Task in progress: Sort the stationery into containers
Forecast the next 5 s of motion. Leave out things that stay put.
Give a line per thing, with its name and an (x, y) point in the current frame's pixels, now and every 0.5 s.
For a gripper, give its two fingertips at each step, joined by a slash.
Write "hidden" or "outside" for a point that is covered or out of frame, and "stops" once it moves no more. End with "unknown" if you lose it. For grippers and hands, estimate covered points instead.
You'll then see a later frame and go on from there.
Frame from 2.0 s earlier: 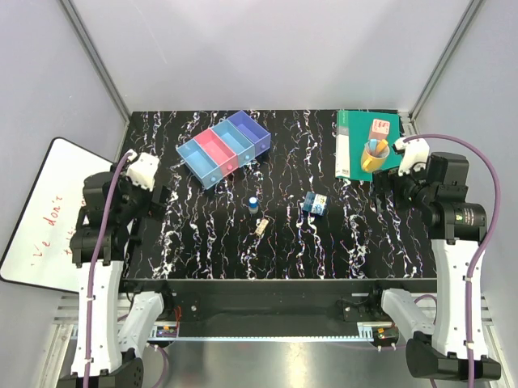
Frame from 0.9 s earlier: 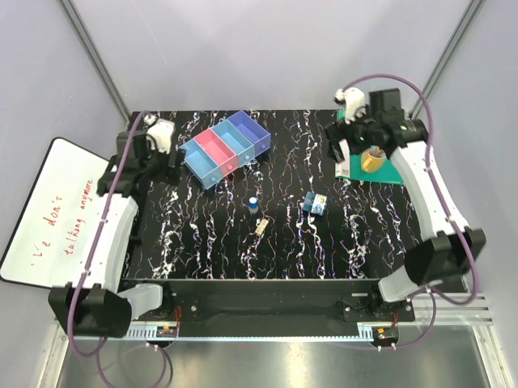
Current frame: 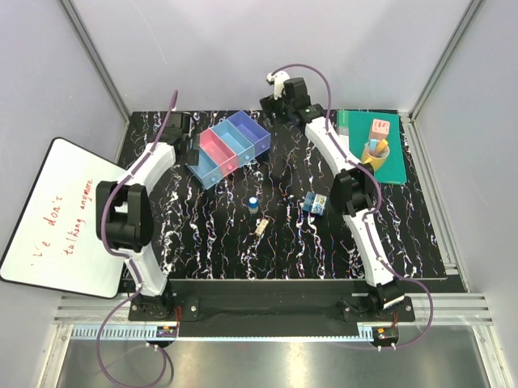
four-compartment blue, pink and purple organizer: (223, 150) (225, 150) (226, 150) (235, 152) (247, 154) (256, 156) (264, 158) stops
robot's left gripper: (165, 161)/(189, 162) (168, 161)/(191, 162) (173, 164)/(196, 165) (177, 162)/(200, 165) (195, 159)/(216, 168) (208, 149)/(227, 161) (221, 142)/(238, 156) (219, 141)/(237, 155) (204, 142)/(225, 163) (202, 158)/(221, 181) (203, 160)/(221, 183)
robot's right gripper: (266, 120)/(285, 110) (257, 128)/(274, 118) (257, 135)/(273, 127) (263, 147)/(281, 138) (276, 153)/(297, 147) (285, 162)/(307, 157) (291, 168)/(314, 164) (295, 159)/(319, 152) (315, 200)/(328, 176) (326, 218)/(334, 194) (319, 212)/(326, 189)

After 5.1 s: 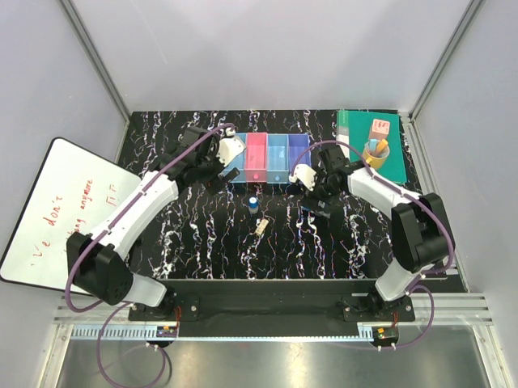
robot's left gripper: (203, 161)/(221, 184) (204, 161)/(221, 184) (208, 159)/(225, 182) (245, 144)/(261, 163) (276, 152)/(283, 165) (287, 147)/(290, 159) (296, 142)/(299, 155) (300, 145)/(303, 156) (298, 151)/(300, 162) stops
robot's right gripper: (317, 214)/(325, 191) (317, 213)/(322, 199) (318, 208)/(325, 192) (313, 184)/(322, 165) (308, 168)/(316, 148) (305, 164)/(314, 144) (304, 164)/(313, 144) (303, 162)/(312, 142) (304, 162)/(313, 142) (304, 163)/(313, 143) (303, 167)/(317, 139)

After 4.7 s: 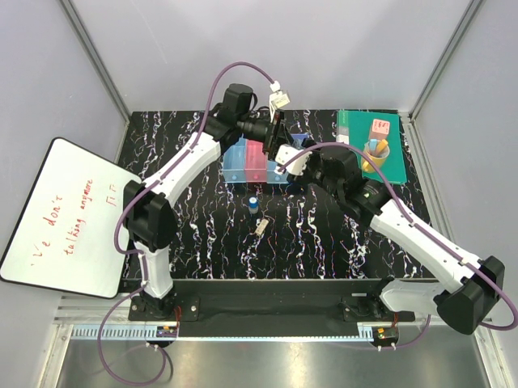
robot's left gripper: (300, 152)/(302, 160) (282, 148)/(289, 158) (230, 136)/(244, 146) (224, 139)/(236, 152) (227, 138)/(238, 152) (228, 141)/(239, 155) (229, 139)/(240, 154) (232, 134)/(243, 151) (239, 148)/(248, 170) (255, 215)/(250, 238) (263, 218)/(263, 238)
robot's right gripper: (304, 164)/(314, 143) (305, 164)/(322, 136) (314, 161)/(334, 133) (316, 167)/(336, 139) (317, 172)/(335, 144) (317, 172)/(335, 144) (316, 171)/(335, 144) (317, 171)/(335, 144) (320, 171)/(339, 143) (324, 169)/(343, 141) (328, 170)/(348, 142)

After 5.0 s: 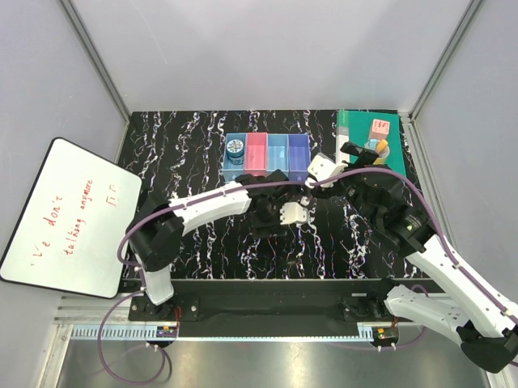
robot's left gripper: (263, 218)/(264, 238) (262, 216)/(268, 233) (257, 221)/(265, 237) (257, 226)/(263, 236) (260, 230)/(262, 233) (267, 223)/(269, 227) (266, 186)/(268, 190) (233, 158)/(236, 161) (233, 160)/(236, 162) (227, 160)/(233, 166) (230, 160)/(237, 167)

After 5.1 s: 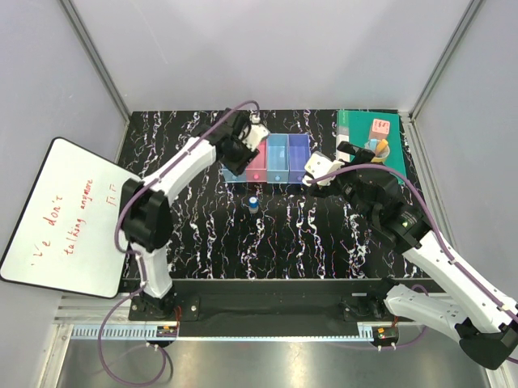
small blue-capped bottle: (253, 205) (253, 205) (253, 205) (253, 205) (253, 204) (253, 202) hidden hidden hidden hidden (257, 150)
robot's left gripper: (235, 166)/(242, 173) (245, 203)/(252, 213) (247, 200)/(255, 212) (250, 194)/(259, 207) (251, 200)/(255, 206) (254, 189)/(258, 195) (257, 143)/(261, 149) (255, 148)/(259, 154) (255, 145)/(258, 151) (256, 142)/(260, 151) (256, 138)/(261, 147)

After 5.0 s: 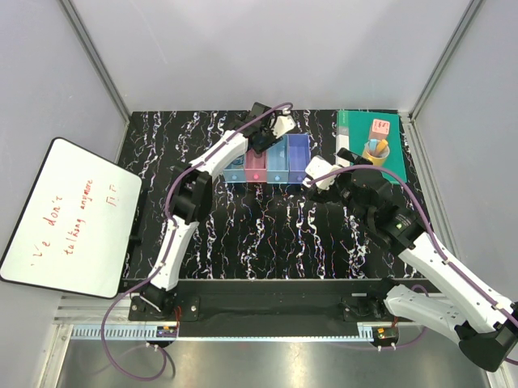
thin red pen: hidden hidden hidden hidden hidden hidden hidden hidden (371, 127) (334, 121) (314, 143)
robot's left gripper: (256, 138)/(262, 147) (256, 127)/(265, 140) (230, 118)/(253, 142) (221, 154)/(240, 178) (234, 153)/(251, 177) (235, 153)/(252, 178) (236, 154)/(254, 178) (239, 154)/(256, 179) (241, 155)/(258, 179) (236, 155)/(254, 179) (232, 156)/(250, 179)
robot's right gripper: (325, 179)/(345, 152) (331, 171)/(355, 147) (350, 147)/(379, 134) (360, 143)/(382, 131) (361, 147)/(379, 137) (357, 152)/(369, 146) (363, 148)/(369, 145) (368, 142)/(368, 142) (375, 108)/(375, 108) (344, 105)/(344, 105) (317, 131)/(317, 131)

